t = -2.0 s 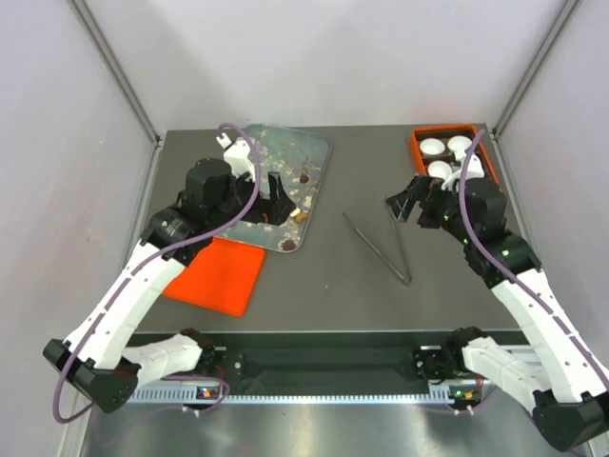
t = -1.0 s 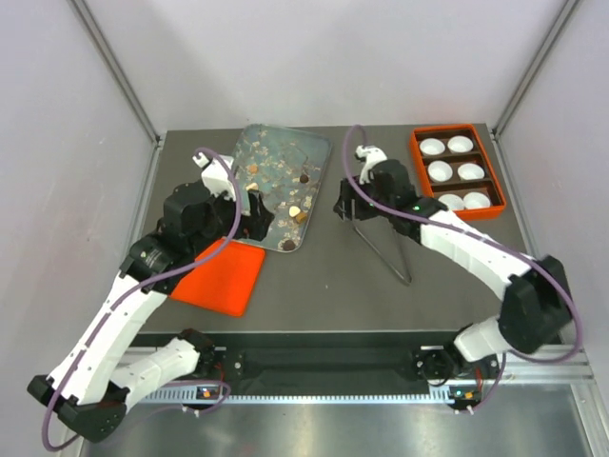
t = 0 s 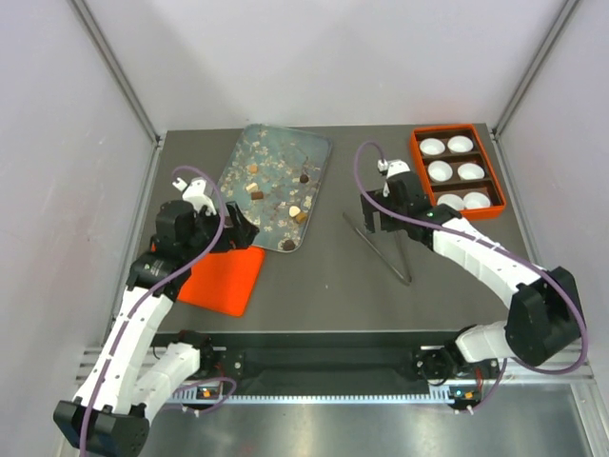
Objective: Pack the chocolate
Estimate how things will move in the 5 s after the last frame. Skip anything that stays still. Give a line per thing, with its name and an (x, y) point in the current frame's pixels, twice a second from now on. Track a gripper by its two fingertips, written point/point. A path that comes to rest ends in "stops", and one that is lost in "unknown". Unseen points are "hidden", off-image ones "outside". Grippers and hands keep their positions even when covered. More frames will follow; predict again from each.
metal tongs: (387, 244) (387, 244) (387, 244) (376, 225) (372, 222) (373, 224) (375, 223) (368, 214) (353, 218) (326, 221) (326, 227)
robot's right gripper: (367, 221)/(399, 215) (377, 250)/(408, 242) (371, 254)/(401, 246) (364, 229)/(388, 227) (363, 233)/(391, 230) (360, 231)/(387, 227) (368, 233)/(389, 229) (372, 225)/(391, 220) (344, 226)/(359, 219) (324, 228)/(336, 220) (324, 235)/(334, 228)

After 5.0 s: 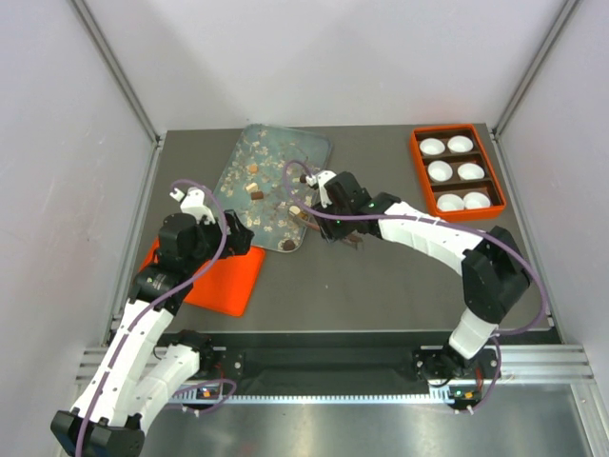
metal tongs: (326, 227) (326, 228) (322, 225) (322, 227) (332, 216) (364, 195) (438, 167) (444, 152) (441, 158) stops
caramel-brown chocolate: (301, 218) (301, 218) (300, 218) (299, 218) (308, 205) (324, 184) hidden hidden hidden hidden hidden
robot's right gripper: (324, 235)/(334, 228) (324, 237)/(334, 230) (322, 234)/(333, 226) (323, 236)/(330, 230) (325, 228)/(333, 222) (368, 194)/(377, 190) (432, 171)/(442, 171) (438, 159)/(447, 159) (437, 162)/(445, 161) (435, 163)/(444, 163) (436, 156)/(448, 155)

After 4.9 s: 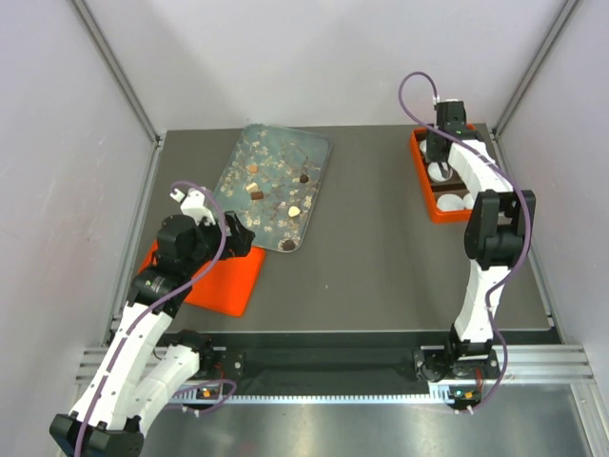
metal tongs: (440, 156) (430, 154) (381, 180) (319, 219) (320, 223) (320, 227) (321, 227) (325, 224) (378, 185) (446, 161) (461, 158)
white heart-shaped chocolate: (294, 211) (294, 211) (294, 211) (294, 211) (295, 208) (297, 205) (297, 204) (300, 200) (359, 154) (439, 130) hidden
robot's right gripper: (435, 158)/(447, 158) (434, 149)/(447, 148) (348, 183)/(359, 179) (311, 223)/(322, 215) (314, 236)/(325, 227) (316, 235)/(327, 227) (318, 234)/(328, 227) (323, 231)/(330, 226) (379, 186)/(386, 184) (445, 161)/(453, 162) (460, 160)/(468, 161)

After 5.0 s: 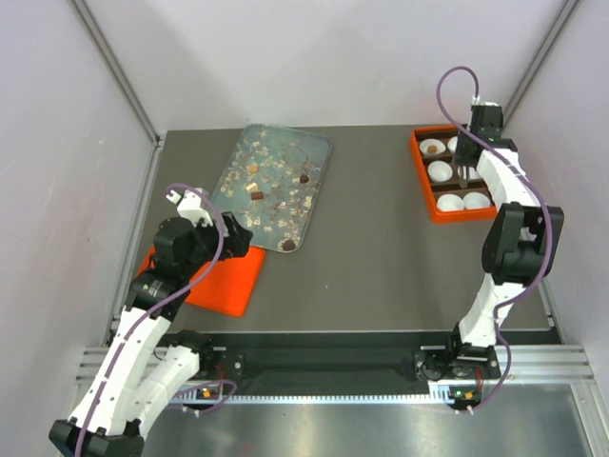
metal tongs: (462, 158) (466, 162) (465, 157) (466, 154) (466, 150) (411, 184) (344, 225) (323, 223) (320, 206) (324, 203) (322, 202)
robot's right gripper: (460, 160)/(468, 161) (463, 165)/(471, 167) (461, 163)/(470, 164) (462, 159)/(473, 161) (461, 155)/(472, 158) (391, 172)/(403, 170) (325, 236)/(337, 227) (324, 232)/(336, 224) (318, 211)/(332, 203) (320, 208)/(335, 201) (314, 202)/(326, 197)

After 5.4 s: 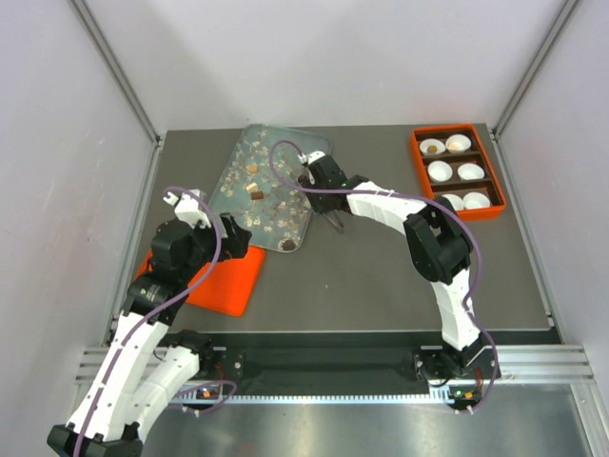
metal tongs: (321, 202) (322, 203) (323, 201) (346, 181) (441, 174) (451, 185) (447, 191) (445, 193) (445, 193) (445, 191) (427, 175)
small dark chocolate: (304, 178) (305, 178) (306, 174) (330, 154) (438, 141) (448, 157) (443, 166) (441, 168) (439, 173) (437, 177) hidden
robot's right gripper: (317, 207)/(328, 202) (319, 209)/(327, 205) (321, 208)/(328, 205) (343, 184)/(351, 182) (441, 176)/(449, 177) (449, 188)/(457, 189) (445, 192)/(453, 193) (442, 195)/(452, 196) (441, 196)/(451, 198) (440, 195)/(453, 197) (423, 179)/(436, 179)

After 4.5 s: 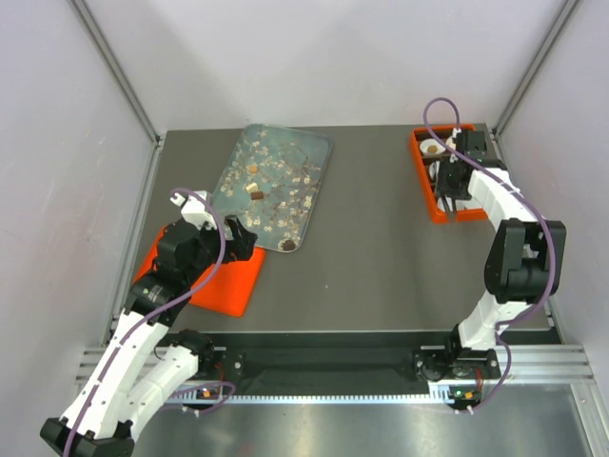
metal tongs: (445, 190) (426, 173) (340, 221) (324, 240) (325, 251) (324, 242) (319, 234) (315, 239) (316, 244) (323, 249) (320, 241)
robot's right gripper: (440, 195)/(453, 197) (423, 179)/(436, 179) (338, 223)/(348, 217) (322, 248)/(329, 239) (326, 259)/(333, 250) (325, 248)/(332, 239) (321, 239)/(328, 231) (317, 248)/(324, 240) (316, 252)/(323, 244) (325, 259)/(333, 252) (321, 248)/(330, 241)

